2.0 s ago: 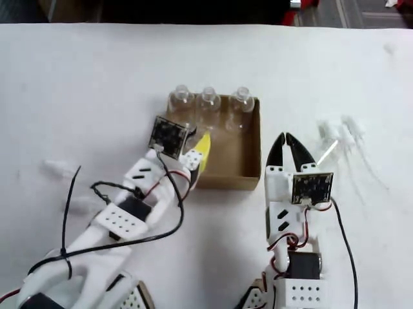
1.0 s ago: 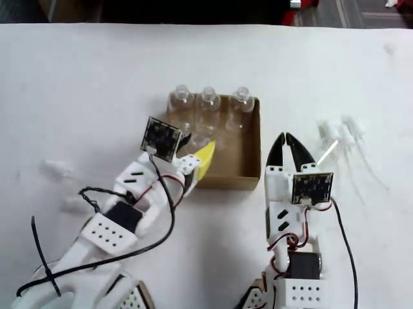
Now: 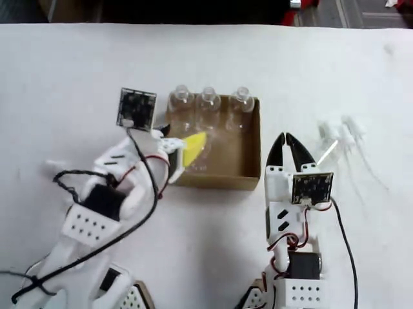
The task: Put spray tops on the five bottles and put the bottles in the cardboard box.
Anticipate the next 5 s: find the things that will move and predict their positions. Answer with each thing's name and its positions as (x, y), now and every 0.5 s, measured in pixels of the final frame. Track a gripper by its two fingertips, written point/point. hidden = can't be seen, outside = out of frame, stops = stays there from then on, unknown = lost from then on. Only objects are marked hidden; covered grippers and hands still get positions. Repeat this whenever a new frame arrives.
left gripper: (170, 124)/(206, 133) (143, 118)/(169, 124) (117, 112)/(131, 116) (92, 107)/(97, 108) (77, 126)/(82, 127) (106, 129)/(110, 129) (114, 127)/(118, 128) (122, 126)/(126, 128) (122, 124)/(126, 126) (87, 122)/(92, 123) (53, 120)/(59, 120)
right gripper: (283, 133)/(287, 133) (282, 133)/(286, 133) (280, 133)/(284, 133) (279, 133)/(283, 133) (279, 133)/(283, 133) (279, 133)/(283, 133) (279, 133)/(283, 133) (279, 133)/(283, 133) (278, 133)/(282, 133) (276, 133)/(280, 133) (274, 133)/(278, 133)

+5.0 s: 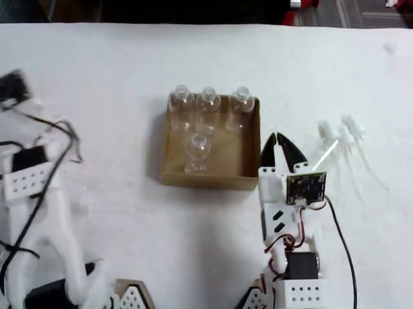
white spray top: (63, 171) (63, 171) (63, 171) (63, 171) (63, 171) (62, 171) (58, 167) (77, 102) (94, 63) (90, 71) (73, 97)
left gripper: (53, 120)/(59, 120) (43, 140)/(54, 139) (48, 161)/(65, 152) (49, 167)/(67, 156) (54, 174)/(71, 162) (54, 174)/(67, 163) (50, 167)/(60, 158) (71, 105)/(84, 95) (89, 53)/(112, 52) (78, 62)/(109, 62) (59, 88)/(95, 86)

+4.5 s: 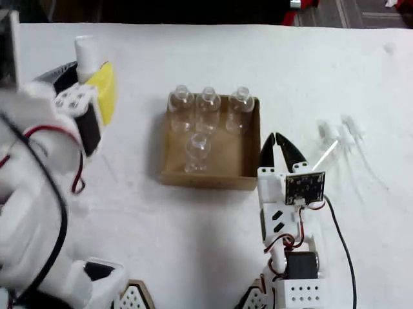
white spray top: (90, 71) (73, 97) (88, 82) (129, 48) (173, 30) (192, 25) (193, 28) (185, 26) (189, 33) (187, 50) (186, 63)
left gripper: (78, 62)/(109, 62) (59, 88)/(95, 86) (74, 74)/(108, 71) (116, 40)/(146, 40) (164, 19)/(189, 23) (186, 13)/(207, 18) (187, 15)/(208, 22) (177, 14)/(199, 21) (182, 21)/(203, 29) (181, 38)/(201, 45) (180, 51)/(199, 57)
right gripper: (273, 133)/(277, 133) (273, 133)/(277, 133) (273, 133)/(277, 133) (280, 133)/(284, 133) (285, 133)/(289, 133) stops

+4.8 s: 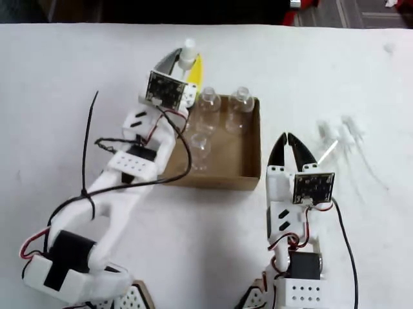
white spray top: (187, 60) (185, 68) (184, 76) (184, 92) hidden hidden (185, 99) stops
left gripper: (180, 48)/(199, 54) (179, 56)/(198, 61) (178, 64)/(197, 68) (179, 73)/(205, 79) (173, 66)/(206, 72) (114, 89)/(150, 88) (45, 136)/(82, 126) (59, 170)/(94, 162) (68, 192)/(103, 184) (66, 197)/(102, 183) (66, 205)/(98, 185)
right gripper: (285, 133)/(289, 133) (285, 133)/(289, 133) (285, 133)/(289, 133) (285, 133)/(289, 133) (285, 133)/(289, 133) (285, 133)/(289, 133) (285, 133)/(289, 133) (285, 133)/(289, 133) (282, 133)/(286, 133) (277, 134)/(281, 134) (276, 135)/(279, 135)

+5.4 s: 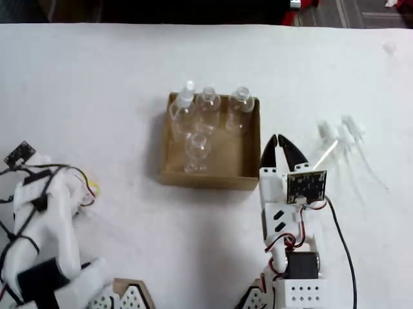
white spray top: (80, 207) (79, 208) (81, 209) (59, 184) (87, 179) hidden (101, 131) (136, 122) (180, 79) (213, 44) (223, 24)
left gripper: (71, 211)/(98, 191) (73, 211)/(86, 198) (72, 209)/(84, 198) (53, 185)/(67, 180) (80, 177)/(98, 177) (100, 164)/(120, 165) (89, 118)/(117, 120) (127, 108)/(156, 112) (175, 60)/(195, 66) (209, 27)/(229, 33) (220, 8)/(240, 13)

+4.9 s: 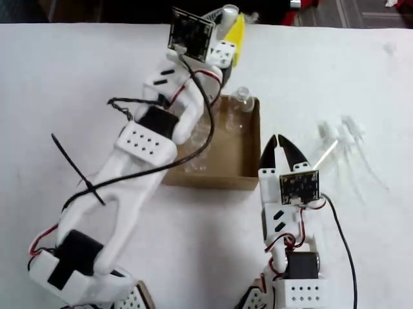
white spray top: (226, 25) (218, 28) (217, 42) (217, 58) (217, 63) (212, 83) (210, 91) stops
left gripper: (223, 8)/(243, 14) (214, 13)/(234, 17) (215, 28)/(234, 32) (216, 42)/(233, 48) (216, 48)/(233, 53) (216, 51)/(243, 60) (196, 31)/(233, 43) (113, 45)/(157, 48) (99, 117)/(136, 116) (109, 132)/(145, 133) (118, 133)/(153, 136)

